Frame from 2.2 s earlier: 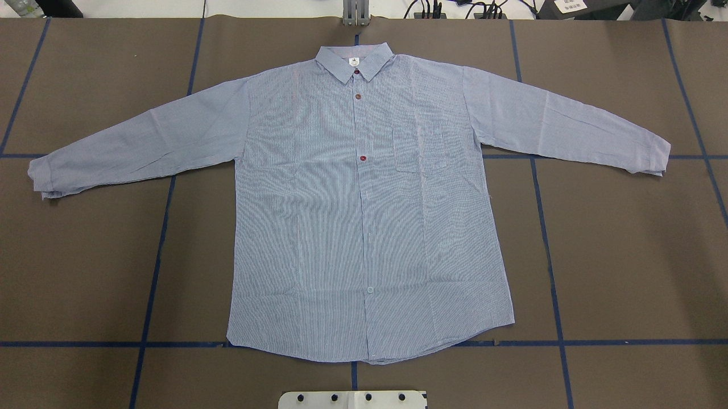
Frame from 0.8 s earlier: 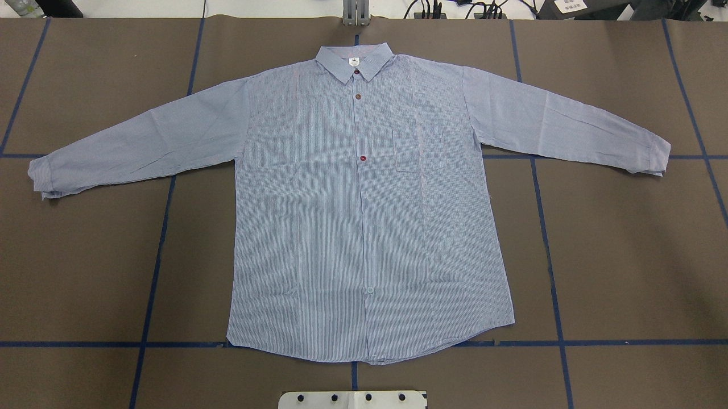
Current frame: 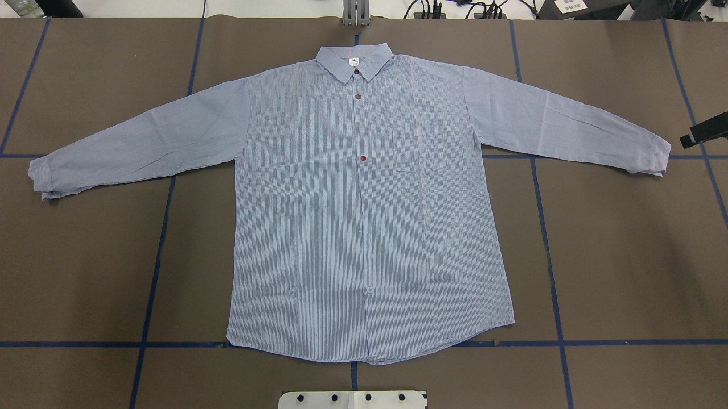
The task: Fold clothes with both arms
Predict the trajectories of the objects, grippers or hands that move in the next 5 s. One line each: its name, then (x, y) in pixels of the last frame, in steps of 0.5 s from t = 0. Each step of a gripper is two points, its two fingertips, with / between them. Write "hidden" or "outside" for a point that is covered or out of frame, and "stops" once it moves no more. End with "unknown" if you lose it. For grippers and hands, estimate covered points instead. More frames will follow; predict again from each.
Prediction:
light blue striped shirt: (361, 194) (361, 194) (361, 194) (360, 194) (360, 194) (359, 194) (353, 194) (346, 197) (339, 200) stops
robot's right gripper: (684, 143)/(724, 135) (667, 142)/(701, 141) (651, 153)/(679, 153) (642, 165)/(666, 166) (642, 166)/(656, 167) (641, 160)/(643, 160) (583, 122)/(585, 122) (468, 102)/(470, 102) (377, 97)/(379, 97) (338, 119)/(340, 119) (317, 127)/(319, 127)

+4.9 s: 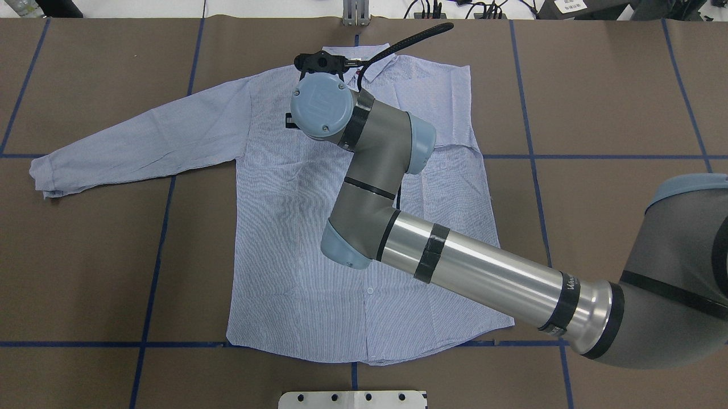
robot's left gripper: outside outside outside outside outside outside outside/(22, 158) (19, 174)/(56, 174) (30, 178)/(61, 178) (34, 183)/(56, 183) (46, 183)/(48, 183)
robot's right gripper: (319, 126)/(321, 126) (285, 121)/(309, 122) (281, 110)/(324, 112) (357, 81)/(402, 81) (489, 94)/(535, 86) (619, 128)/(664, 114) (649, 133)/(693, 119) stops

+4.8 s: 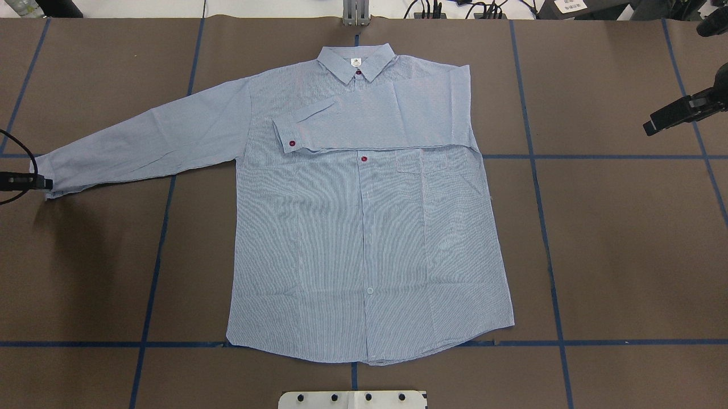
light blue striped shirt: (334, 202) (335, 202) (339, 202) (345, 203) (357, 206) (364, 210) stops
robot's left gripper: (37, 184)/(54, 184) (54, 182)/(54, 182) (88, 161)/(88, 161) (156, 107)/(157, 107) (260, 104)/(261, 103) (332, 92)/(332, 92) (368, 107)/(369, 107) (391, 141)/(392, 141) (418, 169)/(443, 160) (382, 183)/(428, 173) (310, 211)/(357, 208)
robot's right gripper: (647, 130)/(692, 117) (648, 131)/(692, 117) (649, 132)/(693, 118) (648, 131)/(693, 118) (647, 131)/(691, 118) (647, 131)/(691, 117) (647, 131)/(691, 117) (646, 131)/(691, 118) (644, 132)/(688, 120) (636, 132)/(682, 125) (590, 178)/(641, 179)

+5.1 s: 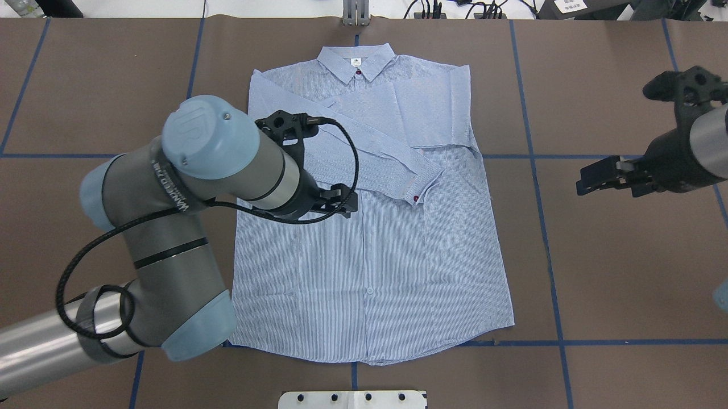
robot's left gripper: (299, 217)/(347, 215) (254, 269)/(302, 267) (233, 318)/(281, 313) (222, 338)/(267, 332) (229, 336)/(261, 334) (228, 332)/(258, 332) (223, 322)/(252, 322) (223, 322)/(250, 322) stops
robot's right gripper: (580, 190)/(631, 191) (554, 260)/(606, 263) (555, 298)/(606, 300) (545, 315)/(595, 317) stops

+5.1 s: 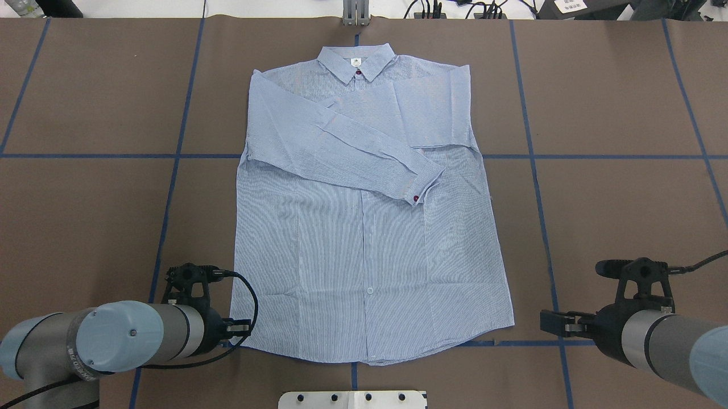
light blue striped shirt: (366, 211) (367, 212) (367, 212) (367, 212) (367, 212) (367, 212) (367, 212) (367, 212) (367, 212) (367, 212) (364, 227)
robot's left gripper: (226, 326)/(247, 326) (237, 331)/(237, 331) (237, 333)/(237, 333) stops
robot's right gripper: (545, 316)/(594, 317) (544, 316)/(594, 318) (542, 317)/(588, 319) (530, 316)/(566, 322) (517, 312)/(535, 315) (509, 314)/(526, 316) (509, 316)/(524, 319) (508, 320)/(520, 321) (509, 321)/(521, 322) (511, 322)/(518, 322) (502, 320)/(502, 320)

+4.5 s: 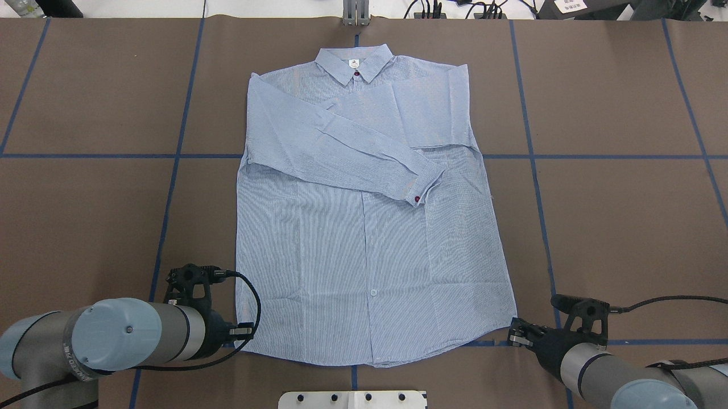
light blue striped shirt: (367, 212) (364, 227) (360, 244) (350, 268) (345, 234) (347, 199) (347, 190) stops
robot's left gripper: (241, 332)/(241, 332) (243, 332)/(243, 332) (232, 364)/(233, 364) (211, 379)/(211, 379) (232, 264)/(233, 264) (214, 175)/(215, 174) (210, 139)/(210, 139) (212, 134)/(213, 134) (213, 134)/(214, 134) (213, 133)/(213, 133) (191, 120)/(214, 123)
robot's right gripper: (511, 322)/(518, 322) (501, 320)/(501, 320) (517, 335)/(517, 335) (532, 325)/(533, 325) (479, 235)/(479, 235) (457, 146)/(457, 146) (463, 114)/(463, 114) (464, 104)/(464, 104) (463, 105)/(463, 105) (468, 101)/(469, 101) (444, 89)/(463, 95)

